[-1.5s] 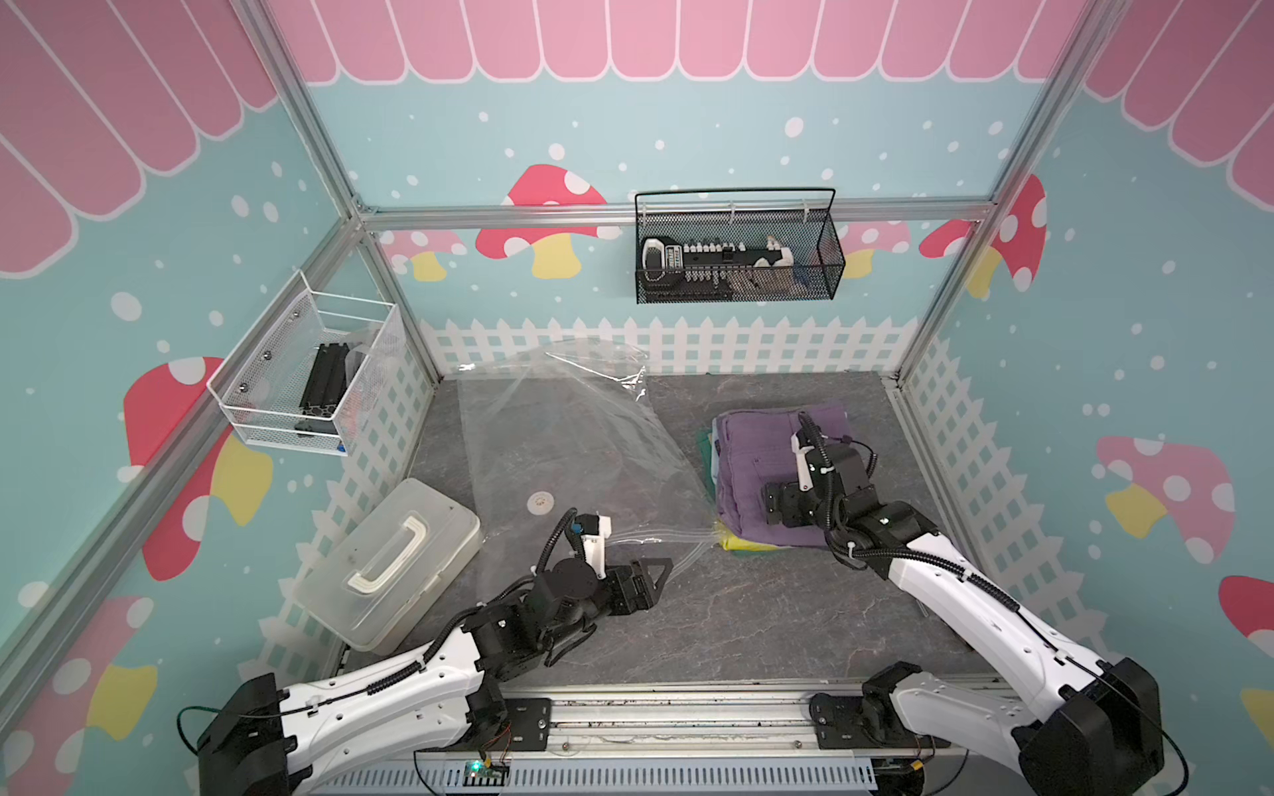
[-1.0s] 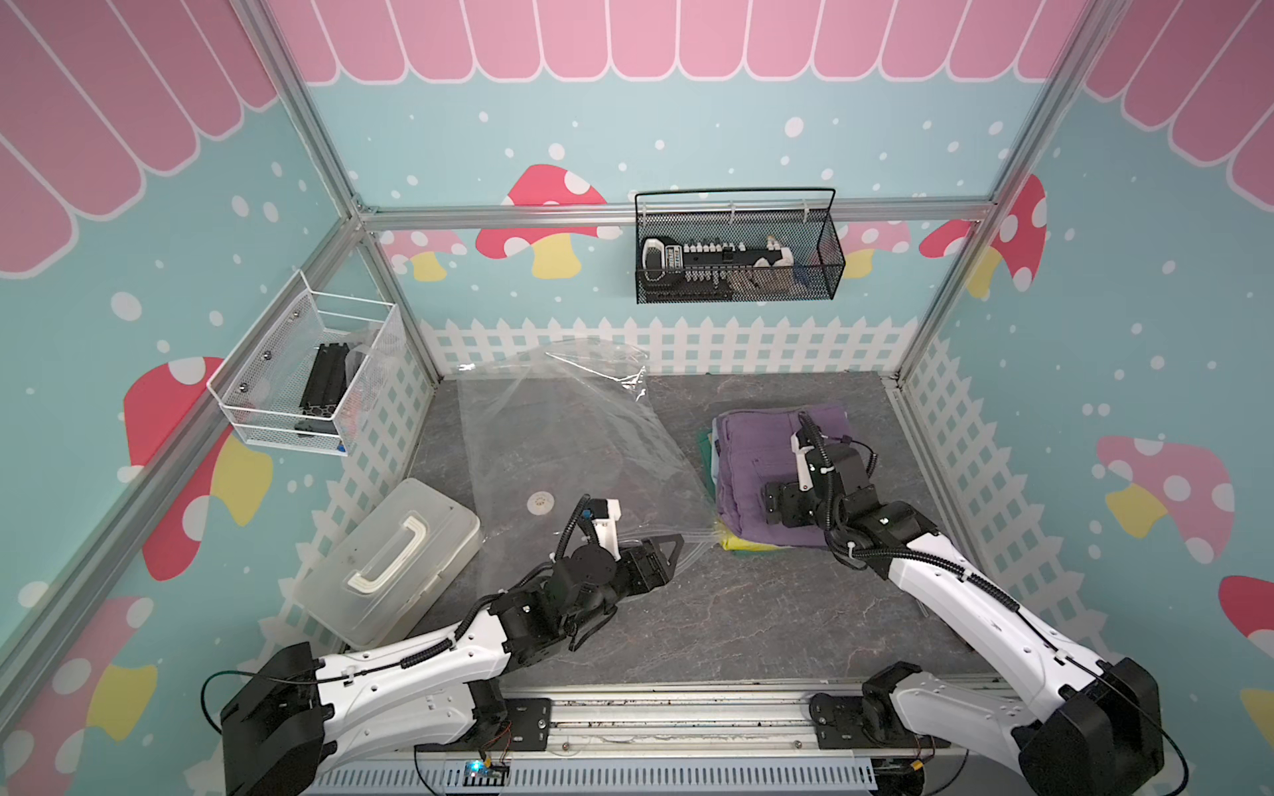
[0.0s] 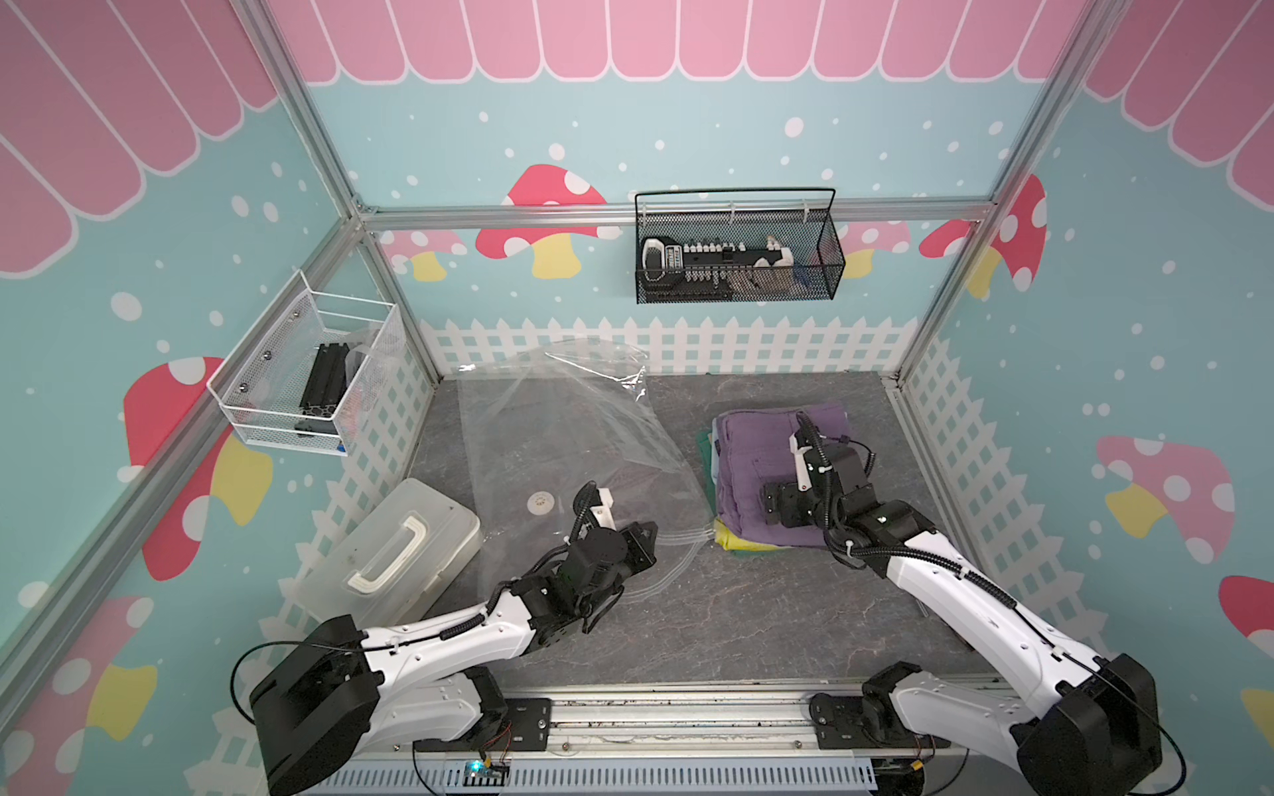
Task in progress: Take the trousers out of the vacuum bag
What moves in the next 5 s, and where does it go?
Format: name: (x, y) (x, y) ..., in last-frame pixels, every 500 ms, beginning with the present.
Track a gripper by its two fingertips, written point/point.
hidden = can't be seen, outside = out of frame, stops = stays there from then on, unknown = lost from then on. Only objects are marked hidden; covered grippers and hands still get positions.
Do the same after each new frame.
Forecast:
robot's left gripper: (655, 527)/(656, 526) (638, 532)/(639, 531) (620, 544)/(621, 543) (611, 549)/(613, 548) (597, 545)/(599, 544) (586, 540)/(587, 540) (583, 538)/(593, 532) (584, 538)/(624, 522) (588, 529)/(629, 517) (587, 532)/(627, 527) (581, 540)/(620, 539)
robot's right gripper: (762, 493)/(813, 486) (762, 493)/(814, 486) (763, 493)/(814, 485) (764, 493)/(816, 485) (765, 491)/(817, 484) (765, 488)/(817, 480) (767, 484)/(819, 476) (770, 481)/(823, 472) (771, 468)/(825, 459) (756, 456)/(806, 443) (735, 464)/(771, 449)

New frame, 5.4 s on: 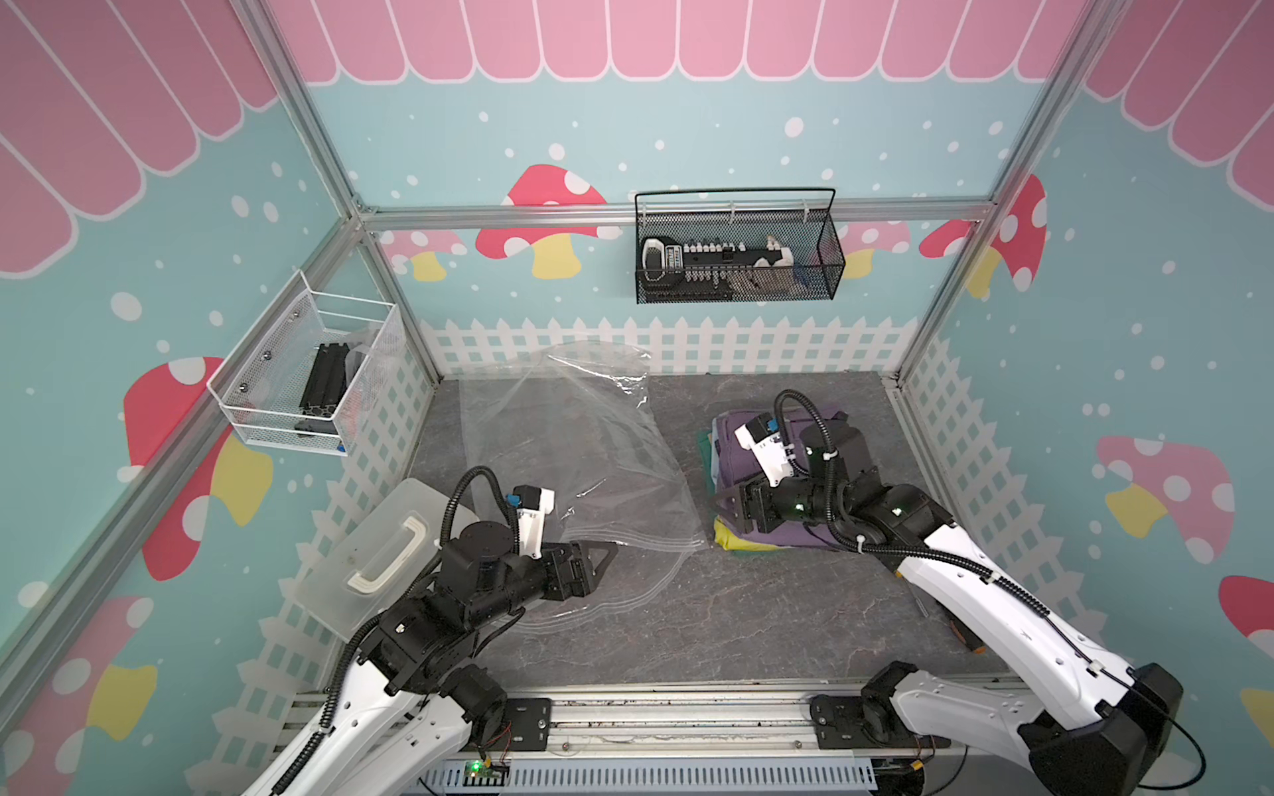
folded trousers stack, purple on top: (788, 478) (788, 478) (788, 478) (788, 478) (788, 476) (744, 464) (718, 458) stops
robot's left gripper: (575, 549)/(615, 549) (551, 532)/(598, 532) (569, 533)/(614, 537) (586, 531)/(628, 541) (589, 534)/(632, 544) (567, 533)/(613, 541) (523, 532)/(576, 531) (499, 519)/(557, 510) (467, 523)/(524, 511) (471, 519)/(525, 508) (484, 505)/(537, 500)
robot's right gripper: (708, 501)/(734, 486) (732, 513)/(776, 491) (800, 497)/(855, 499) (822, 453)/(868, 467) (807, 450)/(841, 467) (759, 435)/(790, 451) (734, 432)/(770, 446) (806, 421)/(859, 425) (834, 490)/(888, 495) (841, 485)/(893, 494) (845, 481)/(897, 491)

